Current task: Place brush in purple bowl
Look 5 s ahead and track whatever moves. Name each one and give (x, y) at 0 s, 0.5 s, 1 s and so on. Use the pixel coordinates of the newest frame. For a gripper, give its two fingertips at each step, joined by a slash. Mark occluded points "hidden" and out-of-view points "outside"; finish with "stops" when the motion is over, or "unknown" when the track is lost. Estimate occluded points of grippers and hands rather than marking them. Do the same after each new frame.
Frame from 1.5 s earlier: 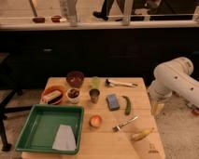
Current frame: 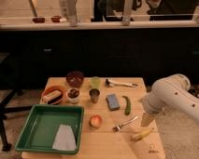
robot's right gripper: (143, 126)/(138, 103) (134, 109)/(130, 89) (129, 104)/(126, 85) (128, 104)/(126, 85) (126, 102)/(124, 84) (123, 99)/(121, 81) (121, 95)/(120, 78) (121, 94)/(121, 77) (122, 92)/(122, 77) (123, 92)/(122, 77) (121, 93)/(120, 79)

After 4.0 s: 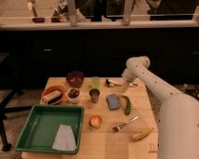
white dish brush with black bristles: (120, 84) (120, 84) (120, 84) (120, 84) (121, 84) (121, 84) (122, 82) (120, 79) (113, 78) (106, 76) (96, 76)
robot's right gripper: (122, 92)/(122, 77) (123, 92)/(122, 77) (121, 93)/(120, 79) (121, 93)/(120, 80) (121, 91)/(120, 82) (121, 86)/(121, 85) (122, 84)/(121, 83) (120, 82)/(120, 81) (114, 79)/(114, 78) (106, 79)/(106, 78) (95, 78)/(95, 77)

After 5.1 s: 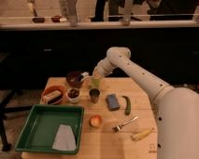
white dish brush with black bristles: (94, 76) (93, 75) (93, 75) (89, 74) (84, 73) (82, 73) (81, 73) (79, 73) (76, 73) (77, 75) (75, 75)
robot's right gripper: (94, 78)/(94, 77) (93, 77)/(93, 76) (94, 77)/(93, 76) (89, 75)/(89, 74) (84, 74)/(83, 73) (81, 74)/(81, 73) (80, 74)/(79, 73) (80, 75)/(79, 74) (76, 74)/(75, 73) (77, 76)/(76, 75) (76, 77)/(75, 76)

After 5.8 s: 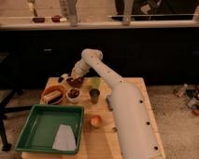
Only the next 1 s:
robot's right gripper: (73, 78)/(72, 77) (72, 79)/(71, 77) (75, 83)/(69, 72)

